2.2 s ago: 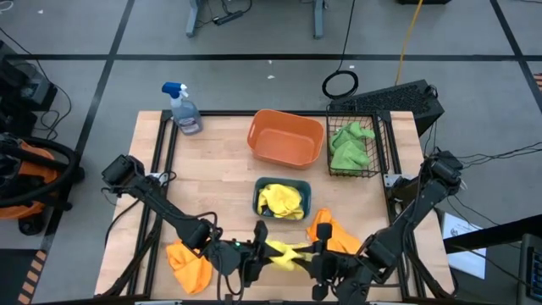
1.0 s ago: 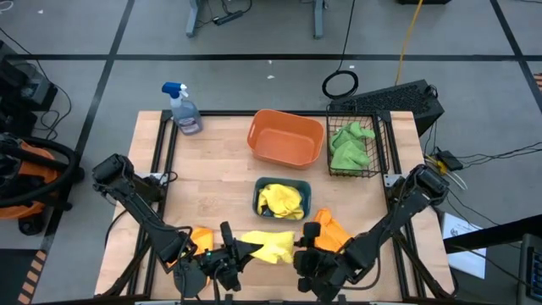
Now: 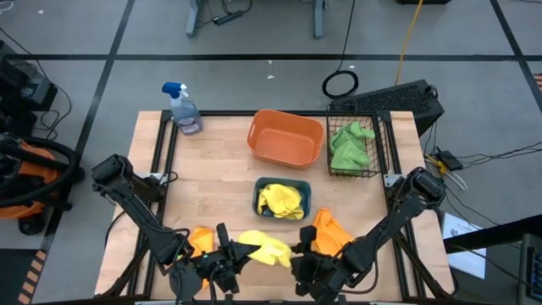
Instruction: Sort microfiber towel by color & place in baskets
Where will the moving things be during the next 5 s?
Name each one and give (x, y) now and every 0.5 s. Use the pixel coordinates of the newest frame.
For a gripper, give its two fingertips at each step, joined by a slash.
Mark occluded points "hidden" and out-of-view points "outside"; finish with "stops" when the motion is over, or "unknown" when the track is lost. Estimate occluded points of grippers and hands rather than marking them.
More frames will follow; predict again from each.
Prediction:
yellow microfiber towel: (266, 248) (268, 247) (269, 244) (268, 245) (267, 247) (272, 254) (276, 258) (276, 252) (271, 250) stops
robot's left gripper: (262, 249)/(262, 250) (264, 248)/(264, 249) (263, 247)/(263, 247) (259, 248)/(259, 249) (260, 247)/(260, 247) (266, 246)/(266, 247) (271, 247)/(271, 248) (271, 247)/(271, 248) (273, 253)/(273, 253) (271, 252)/(271, 256) (265, 254)/(259, 276)
robot's right gripper: (281, 256)/(282, 249) (278, 255)/(278, 255) (282, 260)/(282, 258) (289, 252)/(294, 239) (283, 247)/(283, 246) (273, 269)/(273, 269) (273, 268)/(274, 260) (275, 262)/(278, 246) (267, 258)/(271, 239) (268, 251)/(270, 243) (272, 245)/(272, 245)

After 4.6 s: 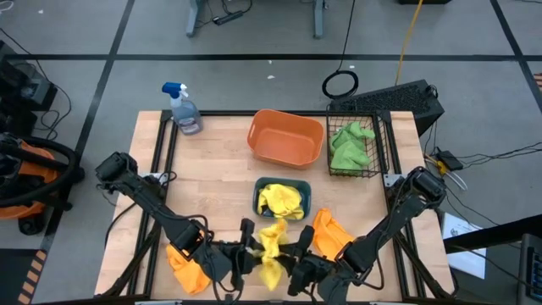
yellow microfiber towel: (271, 252) (272, 247) (279, 222) (284, 227) (287, 230) (287, 233) (288, 239) (288, 254) (287, 272) (282, 269) (277, 266)
robot's left gripper: (271, 252)/(269, 260) (263, 252)/(258, 275) (253, 234)/(253, 256) (249, 222)/(250, 243) (250, 223)/(252, 244) (250, 223)/(252, 244) (250, 223)/(252, 245) (254, 226)/(255, 248) (271, 233)/(269, 255) (283, 245)/(280, 270) (280, 256)/(279, 269)
robot's right gripper: (269, 249)/(271, 244) (273, 242)/(273, 242) (283, 207)/(283, 207) (287, 229)/(287, 227) (289, 247)/(290, 236) (287, 254)/(290, 237) (289, 254)/(289, 251) (292, 264)/(292, 264) (303, 279)/(303, 279) (299, 268)/(299, 268) (292, 256)/(293, 255)

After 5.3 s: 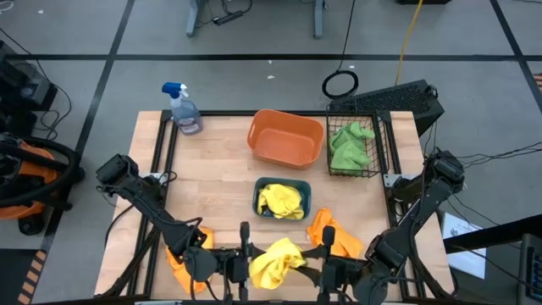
yellow microfiber towel: (276, 263) (277, 261) (277, 262) (280, 257) (281, 229) (276, 204) stops
robot's left gripper: (279, 258)/(279, 260) (281, 253)/(281, 254) (279, 252)/(278, 267) (266, 246)/(267, 276) (248, 219)/(256, 244) (242, 217)/(251, 245) (236, 222)/(245, 251) stops
robot's right gripper: (291, 264)/(292, 255) (281, 264)/(283, 240) (280, 254)/(280, 247) (283, 251)/(283, 250) (289, 213)/(289, 212) (285, 199)/(285, 199) (284, 203)/(286, 199) (291, 204)/(296, 191) (278, 203)/(278, 201) stops

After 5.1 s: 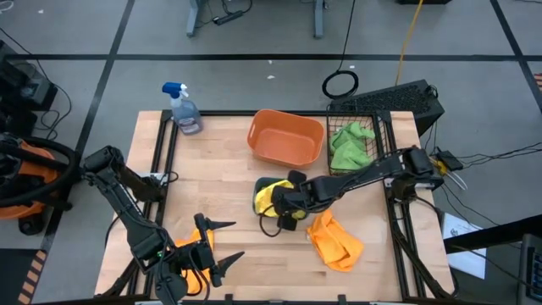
orange microfiber towel: (191, 261) (191, 261) (191, 261) (191, 261) (191, 261) (191, 261) (191, 260) (191, 259) (198, 256) (217, 247) (228, 244)
robot's left gripper: (237, 223)/(244, 252) (237, 223)/(244, 251) (243, 219)/(250, 247) (243, 220)/(250, 248) (243, 221)/(249, 249) (225, 245)/(225, 274) (197, 260)/(200, 287) (195, 262)/(200, 285) (200, 268)/(202, 277) (214, 254)/(214, 257) (220, 231)/(221, 234)
robot's right gripper: (280, 201)/(280, 201) (291, 197)/(291, 197) (285, 197)/(285, 197) (272, 196)/(272, 196) (273, 197)/(273, 197) (290, 221)/(290, 221) (301, 246)/(301, 246) (299, 245)/(299, 245) (298, 245)/(298, 245) (289, 246)/(289, 246) (264, 252)/(264, 249)

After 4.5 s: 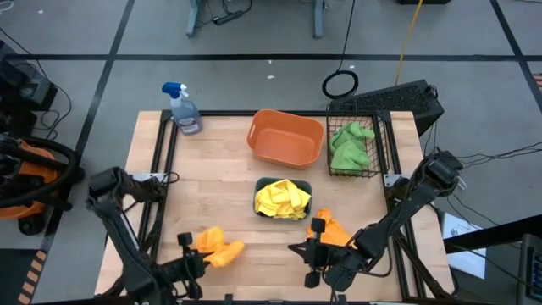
orange microfiber towel: (217, 247) (228, 244) (240, 240) (247, 249) (251, 255) (258, 260) (259, 261) (259, 256) (260, 249) (264, 216) (276, 160)
robot's left gripper: (214, 254)/(214, 257) (220, 231)/(221, 234) (241, 241)/(242, 244) (252, 266)/(252, 269) (252, 269)/(252, 271) (255, 266)/(254, 269) (259, 262)/(258, 272) (256, 262)/(252, 285) (246, 261)/(242, 283) (232, 251)/(231, 272) (234, 232)/(236, 250)
robot's right gripper: (289, 246)/(289, 246) (264, 252)/(264, 249) (255, 237)/(261, 220) (250, 248)/(251, 232) (258, 266)/(259, 248) (258, 275)/(257, 253) (256, 268)/(255, 258) (256, 260)/(256, 258) (260, 252)/(260, 251) (265, 225)/(265, 224) (276, 158)/(276, 158)

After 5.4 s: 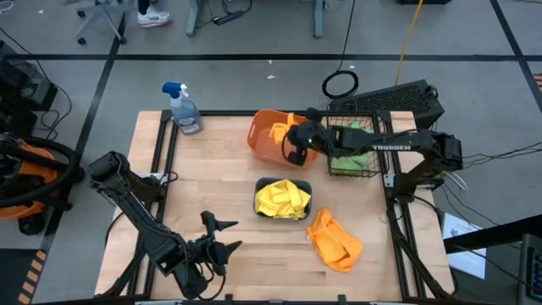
orange microfiber towel: (288, 132) (299, 137) (298, 141) stops
orange microfiber towel: (335, 241) (335, 241) (335, 241) (335, 241) (335, 241) (335, 241) (335, 241) (335, 241) (332, 242) (319, 243) (301, 242)
robot's left gripper: (238, 223)/(241, 241) (238, 224)/(241, 242) (239, 224)/(242, 243) (239, 224)/(242, 243) (239, 226)/(242, 244) (241, 225)/(245, 244) (247, 220)/(251, 240) (254, 224)/(256, 243) (255, 226)/(257, 245) (262, 231)/(263, 251) (268, 235)/(268, 255)
robot's right gripper: (288, 133)/(289, 132) (299, 132)/(300, 131) (298, 141)/(302, 134) (300, 147)/(307, 135) (300, 169)/(306, 155) (324, 240)/(327, 224) (338, 273)/(336, 250) (337, 267)/(334, 245) (337, 265)/(334, 250) (328, 258)/(327, 257) (308, 254)/(308, 254)

